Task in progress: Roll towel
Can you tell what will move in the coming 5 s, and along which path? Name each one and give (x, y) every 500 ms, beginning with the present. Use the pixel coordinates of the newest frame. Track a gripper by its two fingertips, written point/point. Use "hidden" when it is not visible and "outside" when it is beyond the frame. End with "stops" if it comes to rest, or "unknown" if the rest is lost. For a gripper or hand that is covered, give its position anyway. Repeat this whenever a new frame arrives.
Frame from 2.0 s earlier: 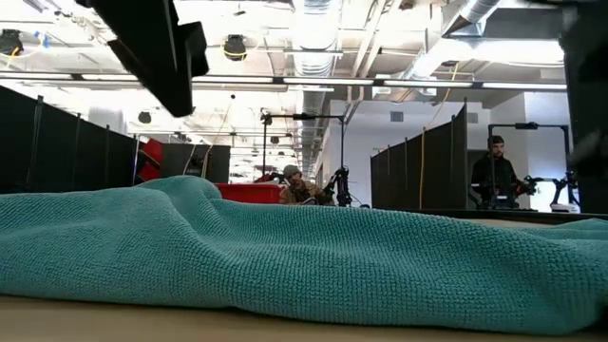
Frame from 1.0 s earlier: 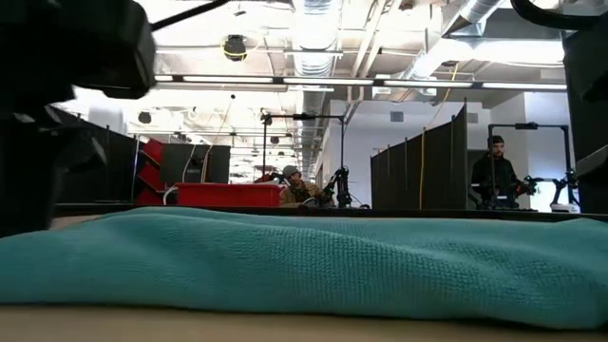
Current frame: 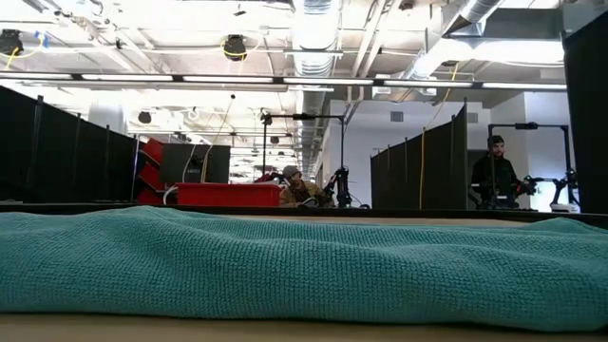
teal towel: (304, 264) (304, 264) (304, 264) (304, 264) (304, 264) (304, 269) (308, 257) (313, 240) (318, 223) (321, 239) (323, 240)
robot's left gripper: outside outside (30, 35)/outside (29, 182)/outside (60, 258)/outside outside outside outside (80, 175)/(78, 175) (115, 229)/(113, 229) (133, 231)/(131, 232)

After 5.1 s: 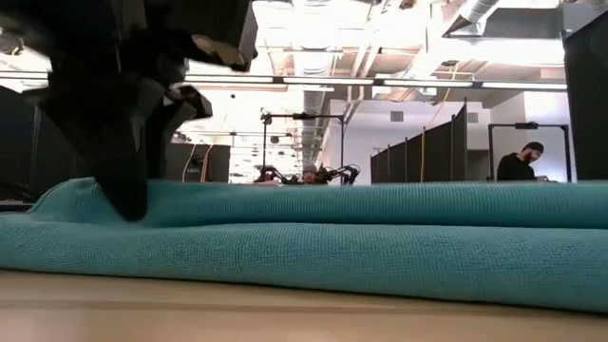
teal towel: (323, 239) (321, 242) (320, 245) (320, 247) (327, 245) (334, 244) (342, 243) (352, 245) (358, 246) stops
robot's left gripper: (139, 215)/(130, 216) (190, 121)/(175, 122) (194, 140)/(177, 142) (106, 237)/(85, 240) (184, 167)/(172, 170) (182, 174)/(171, 176) (150, 208)/(137, 212) (170, 195)/(161, 201) (112, 199)/(99, 210) (85, 139)/(69, 139) (203, 110)/(194, 96)

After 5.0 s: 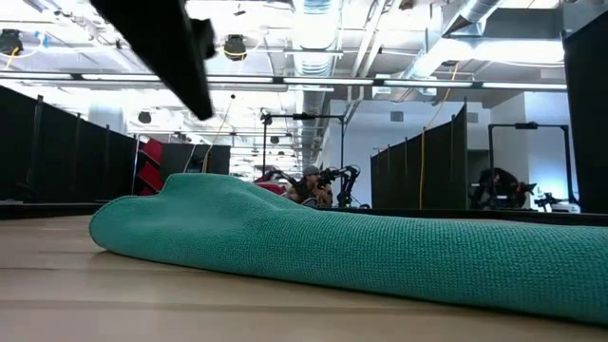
teal towel: (363, 247) (356, 243) (348, 238) (349, 234) (363, 231) (374, 228) (374, 228) (374, 228) (377, 228) (381, 227) (386, 226)
robot's left gripper: (203, 110)/(194, 96) (222, 127)/(214, 117) (177, 136)/(160, 129) (169, 138)/(152, 131) (194, 134)/(184, 130) (245, 134)/(245, 129) (223, 148)/(220, 149) (218, 152)/(209, 155) stops
robot's right gripper: outside outside (589, 266)/(588, 265) (485, 244)/(485, 243) (518, 172)/(517, 173) outside outside (605, 124)/outside outside outside outside

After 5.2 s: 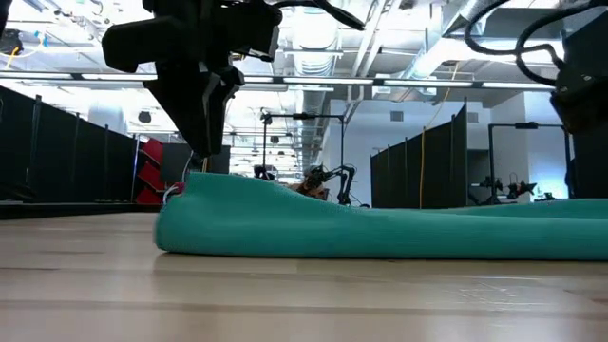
teal towel: (388, 226) (403, 227) (412, 228) (412, 228) (412, 228) (412, 228) (412, 228) (409, 229) (409, 229) (407, 229) (393, 233)
robot's left gripper: (215, 153)/(205, 155) (213, 154)/(202, 155) (251, 145)/(243, 144) (267, 124)/(263, 117) (301, 125)/(300, 121) (309, 134)/(312, 122) (290, 187)/(289, 191) (304, 229)/(307, 247) (297, 234)/(305, 258) (292, 251)/(293, 254) (271, 254)/(271, 255)

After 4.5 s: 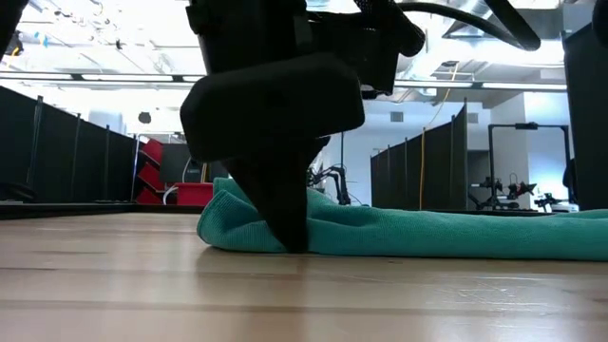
teal towel: (407, 229) (393, 233) (376, 183) (380, 196) (399, 204) (409, 217) (409, 219) (409, 224) stops
robot's left gripper: (292, 251)/(293, 254) (271, 254)/(271, 255) (238, 136)/(238, 135) (247, 165)/(246, 165) (283, 167)/(283, 166) (296, 201)/(296, 200) (286, 182)/(281, 182) (350, 122)/(351, 108) (345, 145)/(345, 135) (286, 218)/(281, 219) (348, 133)/(349, 123)

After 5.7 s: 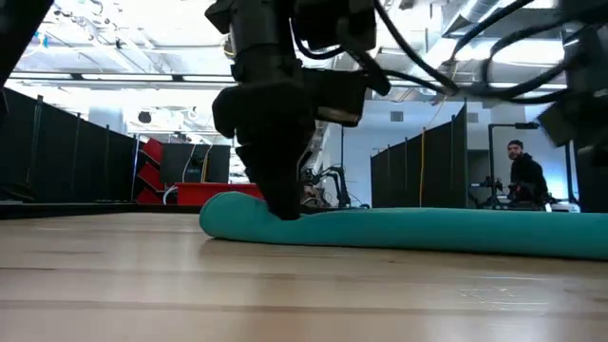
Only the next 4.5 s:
teal towel: (407, 228) (398, 221) (368, 217) (358, 216) stops
robot's left gripper: (291, 231)/(289, 234) (270, 220)/(267, 221) (242, 207)/(240, 205) (243, 180)/(241, 175) (247, 73)/(249, 61) outside outside (181, 17)/(181, 17) outside outside
robot's right gripper: outside (567, 229)/(556, 229) (495, 221)/(492, 222) (480, 179)/(476, 183) (597, 92)/(587, 102) outside outside outside outside outside

